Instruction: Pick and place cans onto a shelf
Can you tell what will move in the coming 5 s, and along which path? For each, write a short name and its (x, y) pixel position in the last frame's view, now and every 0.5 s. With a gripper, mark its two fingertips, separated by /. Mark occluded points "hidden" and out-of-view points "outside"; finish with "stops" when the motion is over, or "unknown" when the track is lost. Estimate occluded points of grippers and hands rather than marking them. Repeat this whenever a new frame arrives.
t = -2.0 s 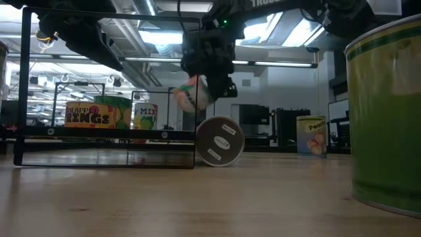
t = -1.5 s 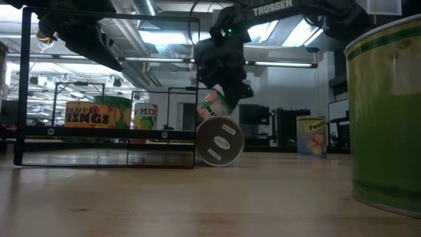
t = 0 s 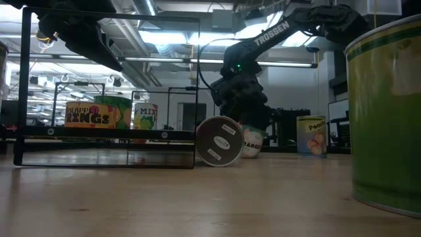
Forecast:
robot's left gripper: (121, 70)/(120, 69) (121, 70)/(120, 69) (121, 70)/(120, 69) (121, 70)/(120, 69) (121, 70)/(120, 69) (121, 70)/(120, 69) (139, 46)/(138, 45) (140, 49)/(139, 48) (142, 68)/(141, 67) (142, 73)/(141, 72) (142, 72)/(141, 72)
robot's right gripper: (260, 131)/(262, 132) (256, 126)/(258, 128) (257, 128)/(259, 130) (259, 129)/(260, 130) (255, 127)/(262, 132) (256, 123)/(261, 129) (252, 81)/(254, 87) (252, 61)/(251, 67) (241, 81)/(239, 85) (248, 107)/(245, 109) (252, 120)/(249, 120)

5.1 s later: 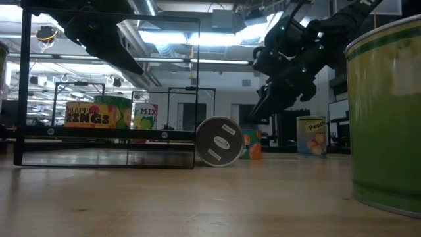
oranges can: (247, 144) (245, 144) (246, 144) (211, 99) (181, 95) (176, 111) (176, 113) (175, 117) stops
robot's left gripper: (142, 73)/(141, 72) (142, 72)/(141, 72) (142, 72)/(141, 72) (142, 72)/(142, 72) (143, 72)/(142, 72) (143, 72)/(142, 72) (143, 72)/(142, 72) (143, 72)/(142, 72) (143, 72)/(142, 72) (146, 68)/(145, 68) (169, 37)/(167, 34)
robot's right gripper: (252, 120)/(249, 120) (248, 137)/(245, 136) (244, 133)/(243, 133) (212, 76)/(212, 76) (182, 83)/(182, 83) (179, 98)/(178, 98) (179, 98)/(178, 98) (177, 105)/(177, 105) (178, 105)/(176, 106) (181, 81)/(179, 82) (230, 39)/(227, 41)

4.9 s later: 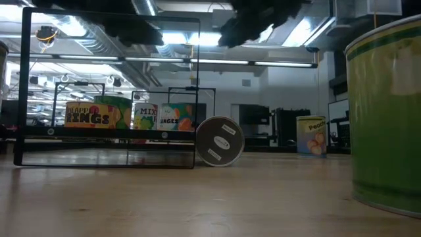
oranges can: (176, 118) (176, 118) (176, 118) (176, 118) (178, 118) (170, 110) (154, 96) (140, 88) (137, 106) (133, 117) (128, 122)
robot's left gripper: (163, 42)/(162, 39) (189, 45)/(188, 41) (184, 88)/(182, 86) (176, 98)/(174, 97) (174, 114)/(172, 113) (173, 113)/(173, 113) (164, 98)/(164, 98) (139, 71)/(139, 71) (140, 94)/(140, 94) (131, 108)/(131, 108) (131, 111)/(130, 111)
robot's right gripper: (220, 42)/(217, 44) (252, 64)/(249, 65) (257, 74)/(254, 75) stops

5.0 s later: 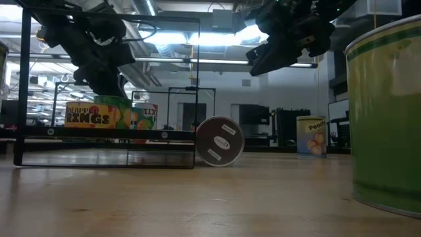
robot's left gripper: (131, 111)/(130, 111) (132, 110)/(131, 110) (136, 107)/(134, 107) (137, 106)/(135, 106) (138, 92)/(136, 91) (137, 75)/(135, 74) stops
robot's right gripper: (255, 72)/(252, 74) (255, 72)/(252, 74) (257, 73)/(253, 75) (266, 69)/(263, 70) (269, 63)/(266, 65) (259, 60)/(257, 62) (246, 44)/(240, 54) (227, 87)/(218, 99) (222, 117)/(214, 129) (225, 121)/(216, 133) (225, 123)/(220, 130)

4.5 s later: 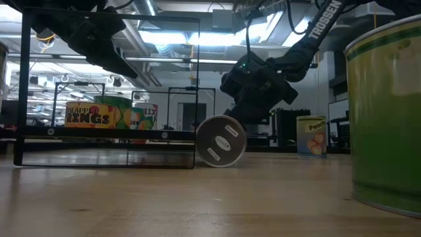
blue cherries can: (221, 141) (217, 141) (212, 141) (210, 141) (208, 141) (208, 134) (211, 125) (217, 124) (224, 125) (232, 125) (233, 129)
black metal shelf: (109, 99) (103, 99) (97, 99) (94, 99) stops
yellow pineapple rings can: (91, 118) (86, 118) (82, 117) (80, 117) stops
robot's right gripper: (225, 121)/(216, 133) (225, 123)/(220, 130) (224, 125)/(221, 128) (223, 126)/(222, 127) (222, 127)/(222, 127) (225, 108)/(225, 108) (225, 88)/(225, 88) (228, 83)/(228, 83) (226, 85)/(226, 85) (233, 87)/(233, 87) (241, 94)/(240, 94)

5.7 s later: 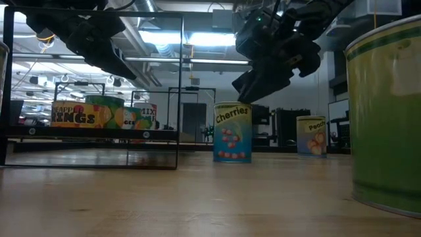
blue cherries can: (232, 132) (232, 132) (232, 132) (232, 132) (232, 132) (232, 132) (234, 132) (234, 132) (209, 92) (189, 74) (178, 88)
robot's right gripper: (246, 101)/(239, 105) (231, 69)/(225, 77) (235, 86)/(231, 91) (234, 90)/(231, 94) (234, 98)/(231, 101) (235, 105)/(233, 107) (235, 107)/(234, 107) (235, 103)/(235, 103) (210, 63)/(210, 63) (192, 42)/(192, 42) (177, 79)/(177, 79)

